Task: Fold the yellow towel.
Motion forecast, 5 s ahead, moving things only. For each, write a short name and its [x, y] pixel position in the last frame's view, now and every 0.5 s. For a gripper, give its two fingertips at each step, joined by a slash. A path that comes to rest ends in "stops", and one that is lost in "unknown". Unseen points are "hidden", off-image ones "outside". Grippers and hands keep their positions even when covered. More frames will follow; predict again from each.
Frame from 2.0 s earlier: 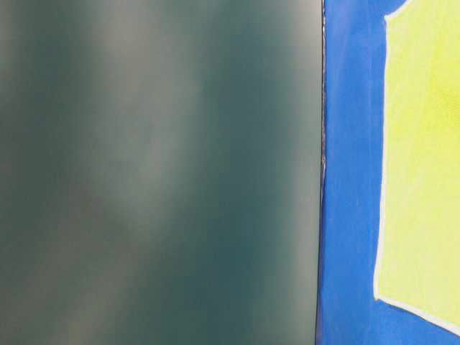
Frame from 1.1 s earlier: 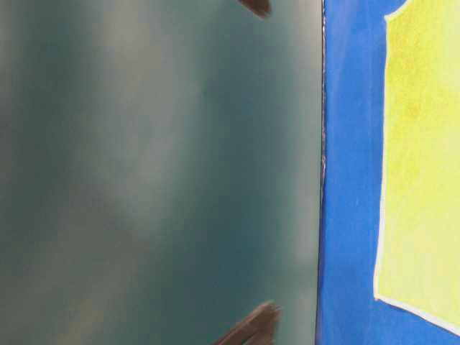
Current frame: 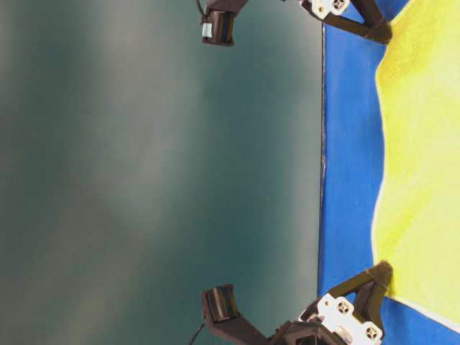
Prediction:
yellow towel: [424, 165] [416, 164] [414, 160] [419, 151] [439, 159] [453, 165] [456, 165] [456, 165] [457, 167] [457, 172] [457, 173]
left gripper: [385, 263]/[390, 268] [367, 270]/[372, 275] [367, 279]/[372, 284] [392, 289]/[398, 295] outside outside outside [453, 326]/[459, 338] [425, 295]/[455, 321] [449, 308]/[459, 330] [459, 315]/[459, 323]
right gripper: [387, 42]/[391, 35] [366, 40]/[370, 34] [357, 34]/[361, 28] [364, 22]/[369, 16] outside outside outside outside outside outside outside

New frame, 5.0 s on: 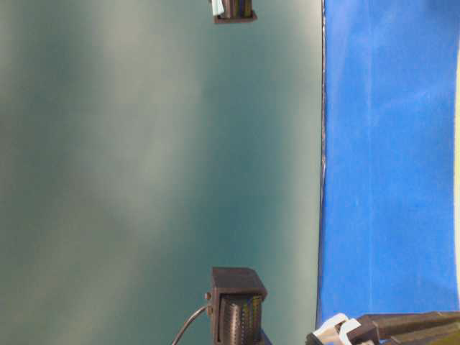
yellow towel: [457, 172] [450, 194] [389, 176] [359, 174] [332, 154] [338, 112] [344, 71] hidden [402, 61] [404, 107] [406, 115]
left gripper: [459, 315]/[459, 323] [456, 311]/[459, 318] [327, 309]/[332, 318] [267, 304]/[273, 313] [255, 233]/[265, 244] [262, 145]/[274, 155] [270, 58]/[282, 66] outside [437, 32]/[448, 38] [454, 143]/[458, 149] [424, 164]/[459, 155]
right gripper: outside outside outside outside [241, 47]/[245, 42] [235, 74]/[240, 69] [230, 101]/[235, 96] outside [284, 117]/[288, 111] [294, 156]/[299, 150] [297, 166]/[301, 160]

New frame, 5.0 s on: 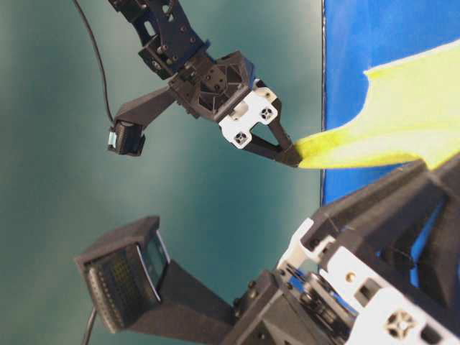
yellow towel: [406, 115] [413, 125] [413, 142] [413, 142] [413, 142] [413, 142] [413, 142] [414, 143] [416, 144] [399, 132] [388, 129]
left gripper: [424, 164]/[459, 155] [406, 180]/[459, 190] [278, 273]/[290, 326] [257, 277]/[268, 315] [237, 280]/[248, 303] [217, 284]/[227, 291] [310, 209]/[317, 215] [356, 185]/[361, 189] [367, 194]/[372, 198] [325, 187]/[330, 190] [301, 186]/[306, 191]
right gripper: [297, 166]/[301, 160] [295, 172]/[300, 167] [243, 120]/[248, 115] [238, 96]/[244, 91] [234, 72]/[239, 67] [229, 49]/[235, 44] [318, 82]/[323, 77] [361, 102]/[366, 97] [372, 111]/[376, 106] [329, 100]/[333, 95] [313, 96]/[317, 91]

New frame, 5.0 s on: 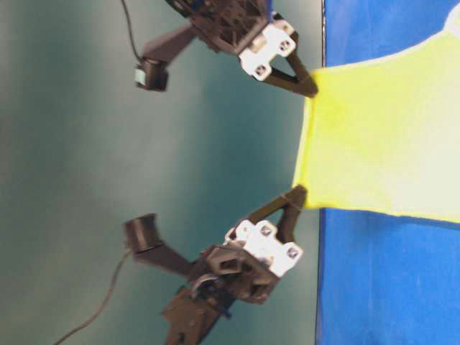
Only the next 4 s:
yellow towel: [388, 129] [408, 122] [428, 116] [434, 116] [434, 121] stops
left gripper: [300, 186]/[305, 190] [360, 194]/[367, 200] [421, 199]/[429, 207] [452, 198]/[457, 206] [458, 225]/[459, 259] [361, 234]/[400, 259] [219, 296]/[234, 334] outside outside
right gripper: [313, 96]/[317, 91] [354, 68]/[359, 62] [404, 44]/[410, 36] [433, 43]/[440, 34] [431, 30]/[448, 25] [351, 29]/[367, 14] outside outside outside

